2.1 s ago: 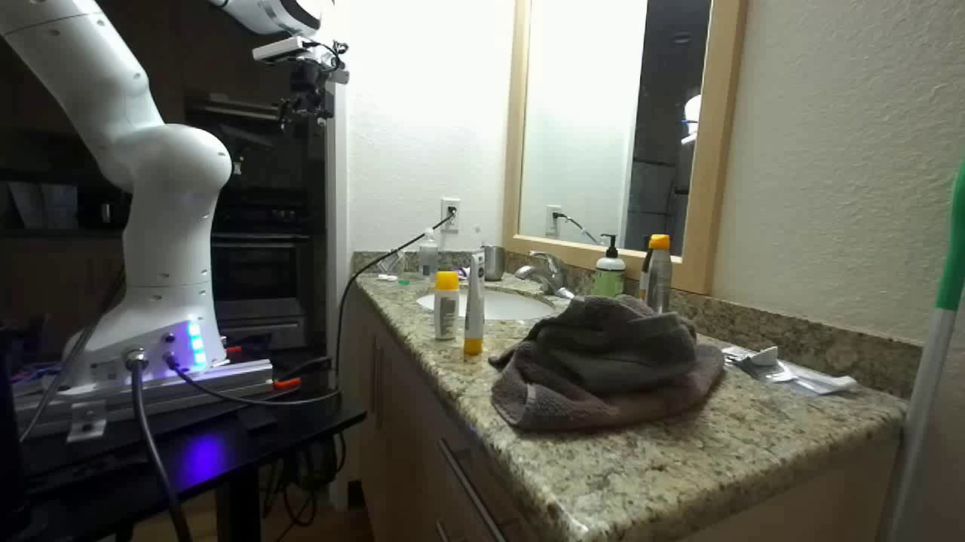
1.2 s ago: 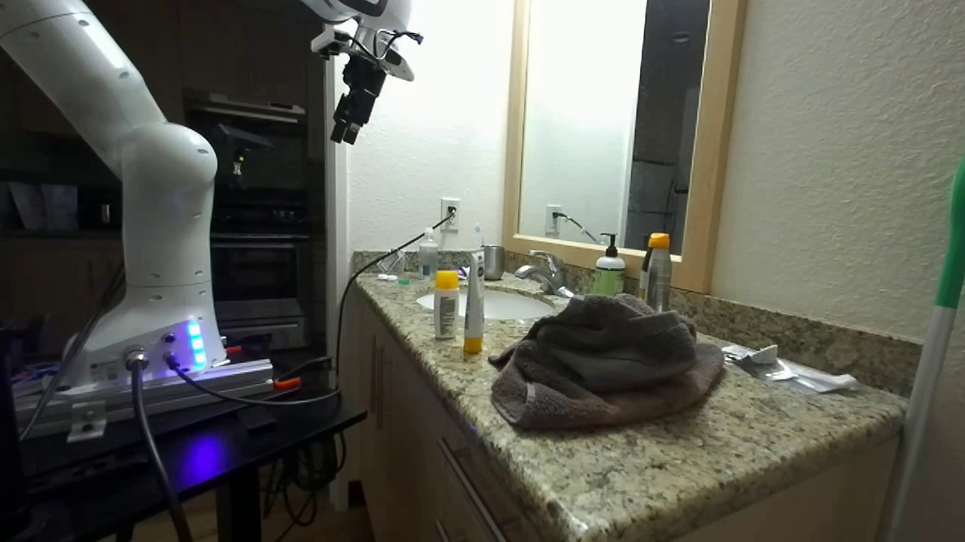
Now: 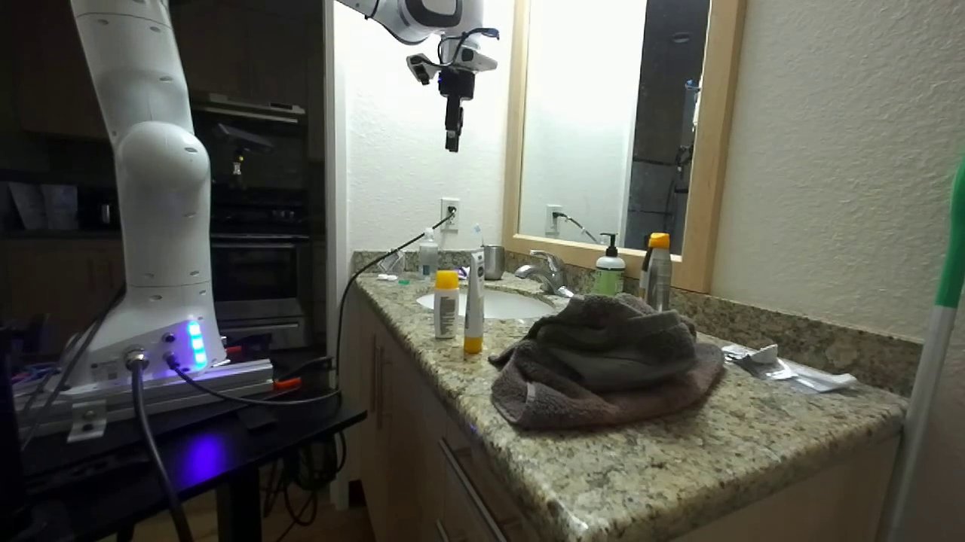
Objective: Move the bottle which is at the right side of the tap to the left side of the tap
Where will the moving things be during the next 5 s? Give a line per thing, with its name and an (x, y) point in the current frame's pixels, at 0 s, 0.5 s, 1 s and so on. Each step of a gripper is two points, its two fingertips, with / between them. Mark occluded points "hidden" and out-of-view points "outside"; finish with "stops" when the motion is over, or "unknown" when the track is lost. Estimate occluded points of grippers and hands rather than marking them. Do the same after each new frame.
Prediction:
gripper: (453, 150)/(454, 153) (489, 183)/(497, 183) (553, 191)/(569, 185) (569, 194)/(584, 189) (599, 228)/(614, 224) (596, 231)/(607, 227) (590, 231)/(601, 228) (583, 232)/(597, 228) (584, 235)/(598, 231) (585, 254)/(596, 251) (582, 252)/(592, 249)

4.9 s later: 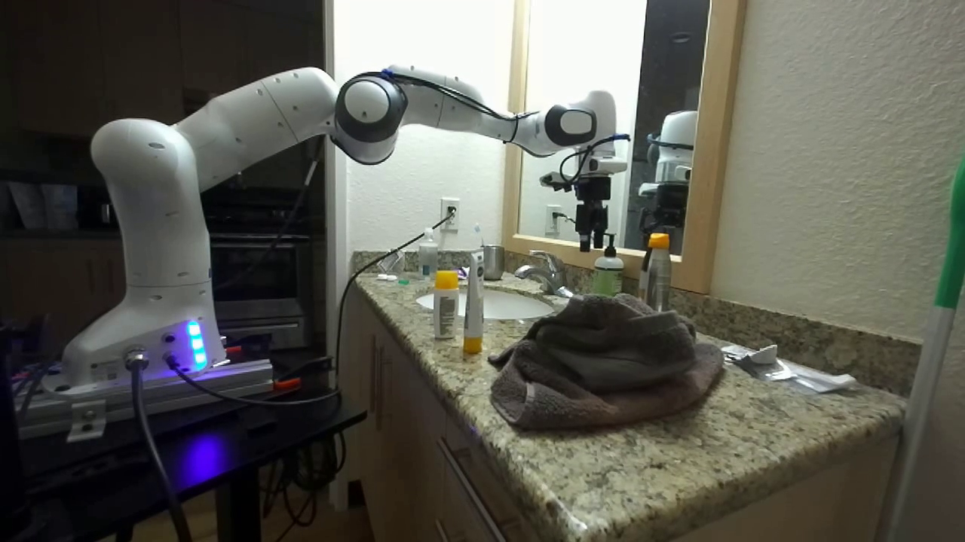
gripper: (586, 253)/(597, 250) (575, 246)/(586, 243) (584, 238)/(601, 234) (585, 252)/(609, 247) (585, 253)/(609, 249) (589, 253)/(614, 248) (594, 253)/(610, 249) (600, 251)/(607, 249) (587, 247)/(593, 246) (577, 220)/(583, 219) (571, 218)/(583, 217)

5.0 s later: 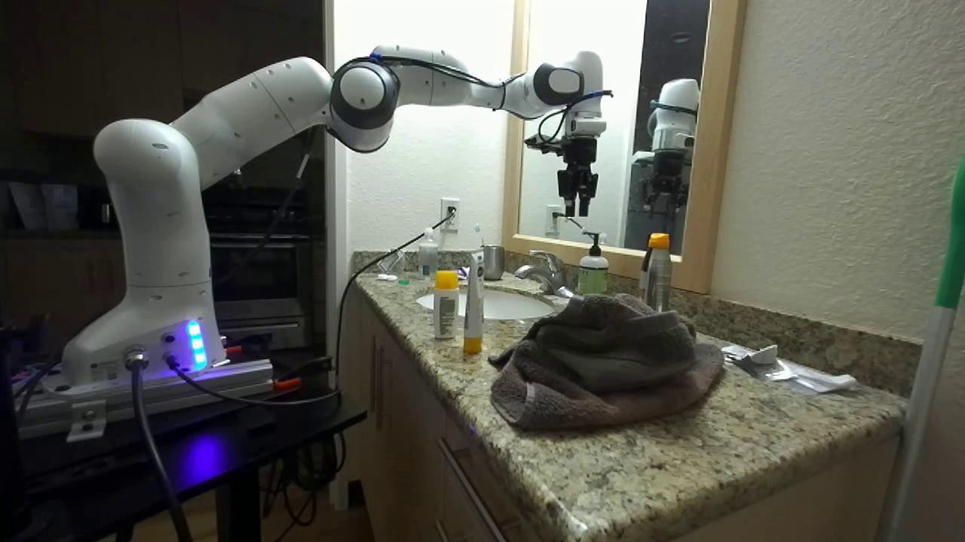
gripper: (571, 218)/(583, 217) (574, 236)/(582, 235) (575, 240)/(584, 239) (577, 246)/(587, 244) (581, 246)/(592, 244) (579, 249)/(591, 247) (576, 257)/(591, 254) (580, 257)/(598, 254) (579, 257)/(597, 254) (580, 260)/(593, 257) (586, 258)/(592, 257)

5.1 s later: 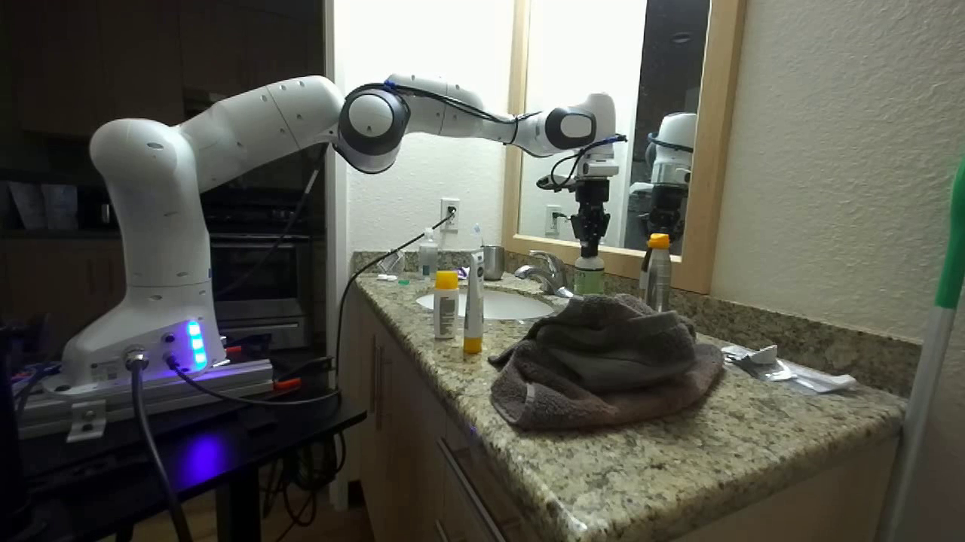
green soap pump bottle: (590, 274) (580, 258) (557, 226) (527, 201) (516, 205) (516, 218) (510, 228) (506, 232) (509, 241) (518, 247) (519, 248)
gripper: (586, 258)/(592, 257) (581, 250)/(586, 249) (556, 194)/(557, 196) (526, 182)/(524, 184) (516, 179)/(513, 181) (516, 200)/(513, 201) (511, 210)/(509, 210) (506, 214)/(504, 214) (510, 224)/(509, 224) (516, 228)/(516, 227) (516, 232)/(516, 231)

